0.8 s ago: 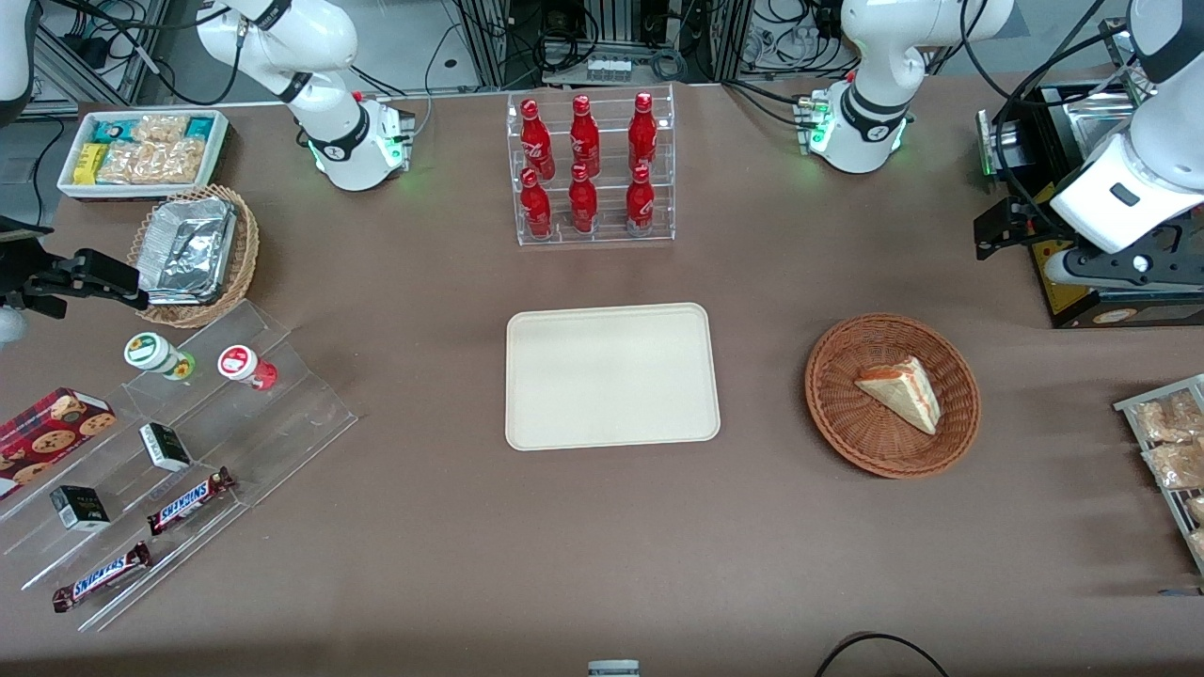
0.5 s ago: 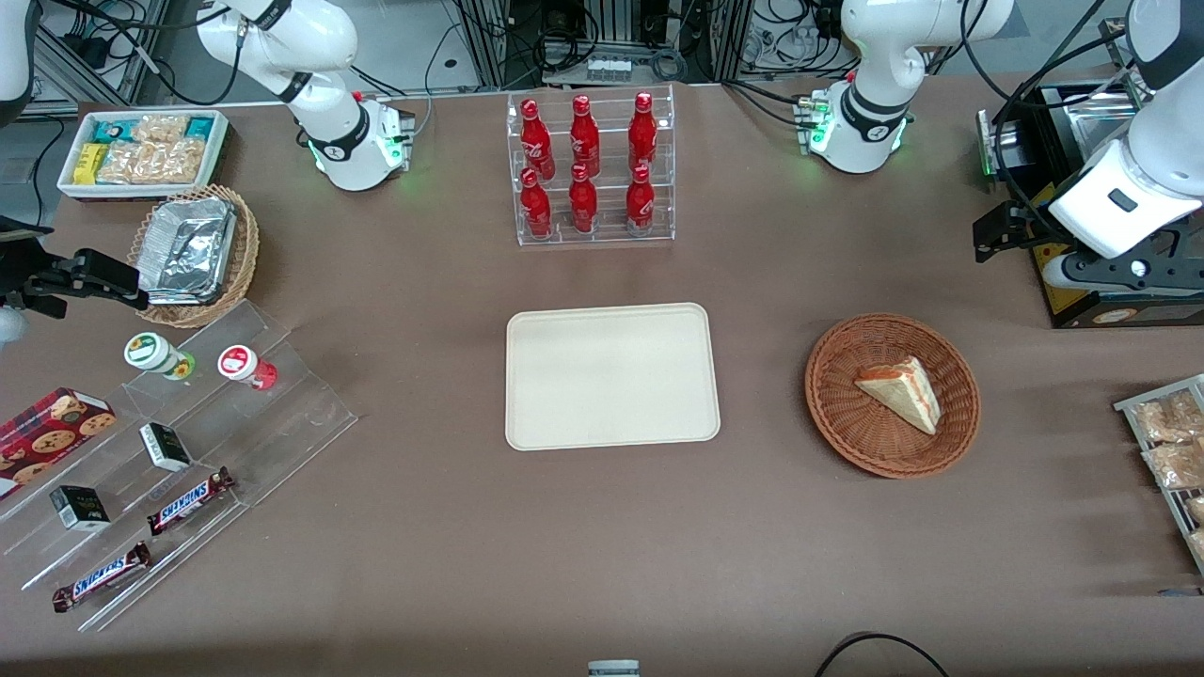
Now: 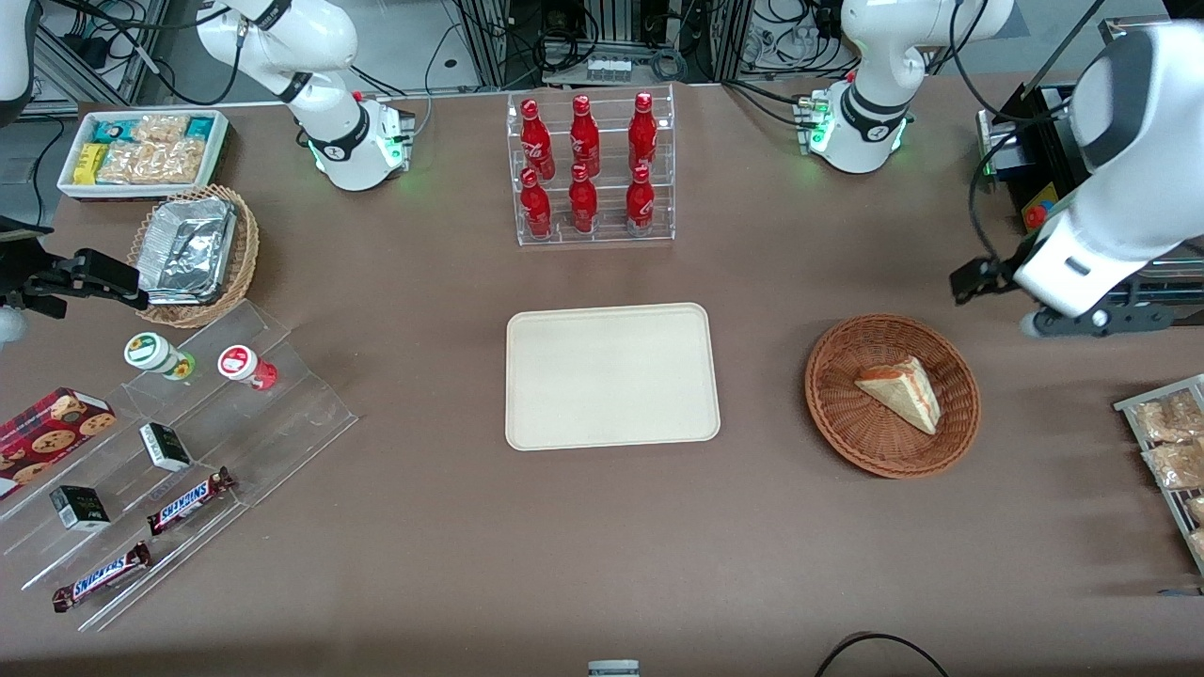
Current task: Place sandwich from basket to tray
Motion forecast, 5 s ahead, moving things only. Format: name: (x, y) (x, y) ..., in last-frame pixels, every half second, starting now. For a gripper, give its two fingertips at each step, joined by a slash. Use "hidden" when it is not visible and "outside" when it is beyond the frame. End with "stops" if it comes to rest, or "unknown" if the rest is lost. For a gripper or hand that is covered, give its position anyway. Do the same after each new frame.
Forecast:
triangular sandwich: (903, 391) (903, 391) (903, 391) (903, 391) (903, 391) (904, 389) (902, 383) (812, 383) (686, 381) (620, 368) (601, 363)
gripper: (959, 301)/(1030, 296) (915, 351)/(967, 330) (904, 367)/(947, 338) (899, 383)/(938, 352) (894, 395)/(928, 362) (896, 392)/(916, 372) (903, 373)/(911, 366) (805, 355)/(815, 352) (677, 354)/(687, 353) (605, 345)/(613, 344) (597, 347)/(605, 347)

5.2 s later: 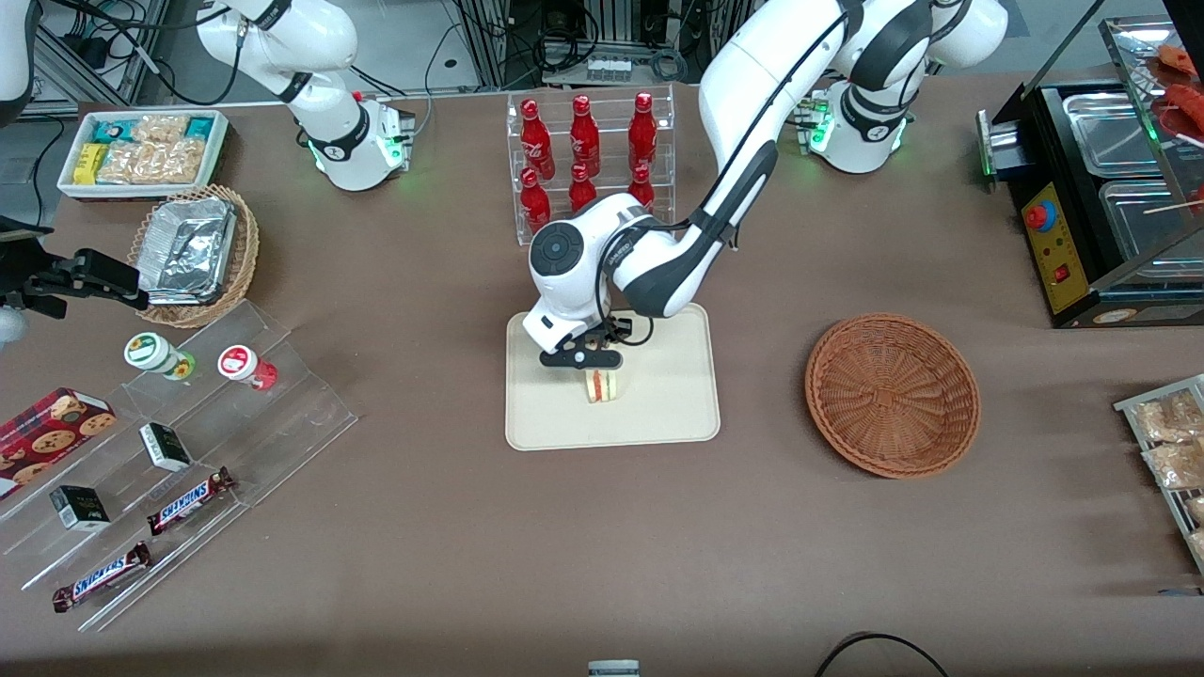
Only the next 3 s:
gripper: (596, 346)/(604, 346) (588, 350)/(624, 349) (662, 349)/(724, 332) (797, 351)/(863, 323) (917, 325)/(987, 303) (947, 280)/(1017, 264) (971, 261)/(1045, 254)

